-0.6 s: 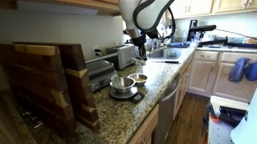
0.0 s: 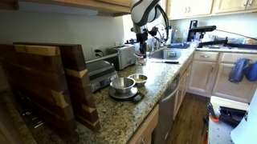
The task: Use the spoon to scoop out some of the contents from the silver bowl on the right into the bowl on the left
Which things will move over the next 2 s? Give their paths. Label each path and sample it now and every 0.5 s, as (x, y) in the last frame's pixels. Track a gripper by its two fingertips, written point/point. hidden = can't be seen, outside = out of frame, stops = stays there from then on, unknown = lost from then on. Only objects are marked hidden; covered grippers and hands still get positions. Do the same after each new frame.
metal spoon: (145, 58) (146, 64) (149, 70) (149, 73) (149, 75)
gripper: (145, 57)/(145, 58) (145, 64)/(145, 64) (147, 69)/(147, 69) (147, 73)/(147, 73) (147, 72)/(146, 74)

